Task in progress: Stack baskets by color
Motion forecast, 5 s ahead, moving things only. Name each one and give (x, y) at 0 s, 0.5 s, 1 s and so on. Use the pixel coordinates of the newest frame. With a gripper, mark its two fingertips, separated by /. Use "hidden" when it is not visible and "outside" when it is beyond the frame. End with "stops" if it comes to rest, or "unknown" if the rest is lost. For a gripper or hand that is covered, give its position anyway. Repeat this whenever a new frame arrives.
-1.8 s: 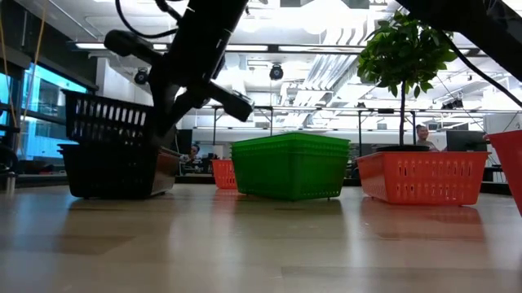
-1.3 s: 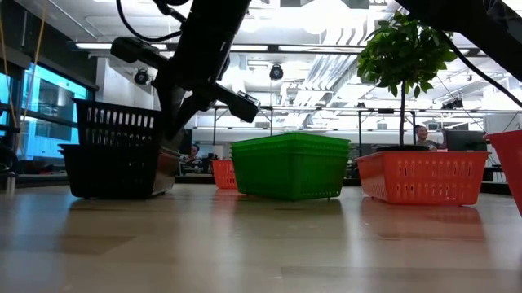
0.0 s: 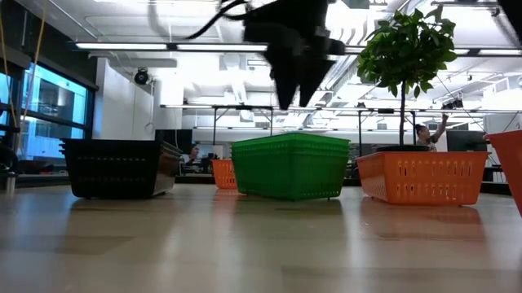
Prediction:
orange plastic basket: (249, 174) (249, 174) (249, 174) (249, 174) (249, 174) (249, 174) (249, 174) (249, 174) (249, 174) (259, 172) (263, 107)
robot's right gripper: (284, 111)/(302, 107) (301, 18)/(307, 48) outside/(317, 17) outside/(317, 14) outside/(317, 22) (293, 97)/(312, 105) (278, 158)/(296, 162) (274, 162)/(286, 164) (277, 169)/(284, 170) (285, 160)/(285, 160) (291, 95)/(291, 95)

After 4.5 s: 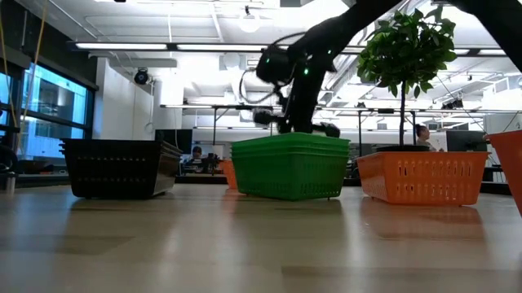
orange plastic basket: (259, 172) (263, 107) (303, 13) (324, 8) (372, 35) (423, 121) (421, 136) (423, 158) (424, 172) stops
robot's right gripper: (285, 160)/(285, 160) (291, 95)/(291, 95) (313, 30)/(313, 30) outside (358, 25)/(358, 25) (396, 101)/(396, 101) (394, 121)/(394, 121) (396, 129)/(394, 131) (387, 101)/(379, 112) (312, 72)/(316, 93) (342, 150)/(342, 150)

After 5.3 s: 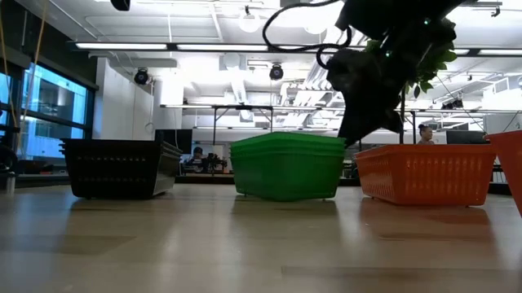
stack of green baskets: (287, 166) (281, 166) (275, 166) stops
robot's right gripper: (337, 149)/(337, 149) (316, 136)/(316, 136) (304, 49)/(305, 55) outside/(294, 14) outside/(294, 14) outside/(294, 15) (305, 21)/(306, 44) (479, 69)/(486, 98) outside outside outside

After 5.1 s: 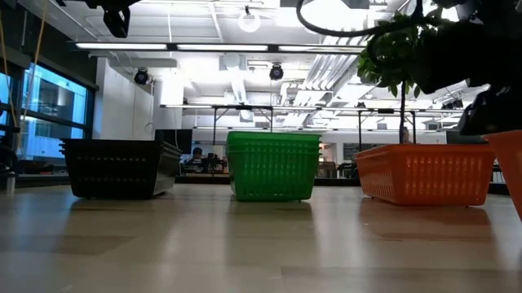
orange plastic basket: (508, 168) (508, 168) (507, 169) (496, 143) (449, 60) (343, 42) (366, 72) (400, 89) (423, 105) (423, 128) (421, 139)
robot's right gripper: outside outside outside outside (450, 79)/(450, 79) (312, 59)/(312, 59) (371, 85)/(371, 85) (418, 89)/(418, 89) (439, 112)/(439, 112) (440, 126)/(440, 126) (438, 132)/(440, 133)

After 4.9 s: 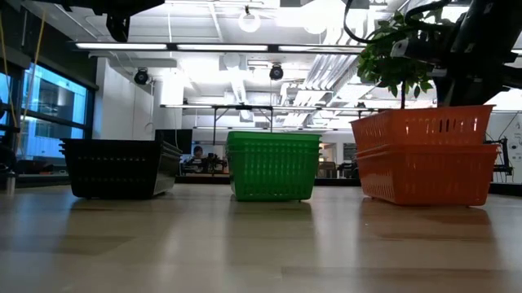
orange plastic basket: (421, 137) (423, 149) (424, 161) (425, 166) stops
robot's left gripper: outside outside outside outside outside outside outside outside (148, 13)/(148, 13) (131, 44)/(131, 44) (126, 61)/(126, 61)
robot's right gripper: (440, 133)/(440, 133) (432, 129)/(453, 134) (407, 98)/(430, 110) (321, 75)/(327, 93) (307, 21)/(305, 41) (339, 17)/(338, 19) outside outside (348, 1)/(348, 1) (345, 10)/(345, 10) (347, 17)/(347, 17)

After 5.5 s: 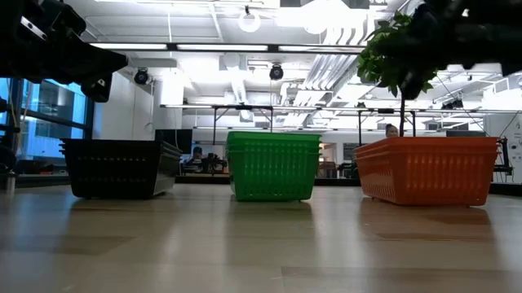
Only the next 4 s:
robot's right gripper: (375, 46)/(375, 46) (396, 74)/(396, 74) (416, 72)/(416, 72) (421, 69)/(421, 69) (415, 76)/(415, 76) stops

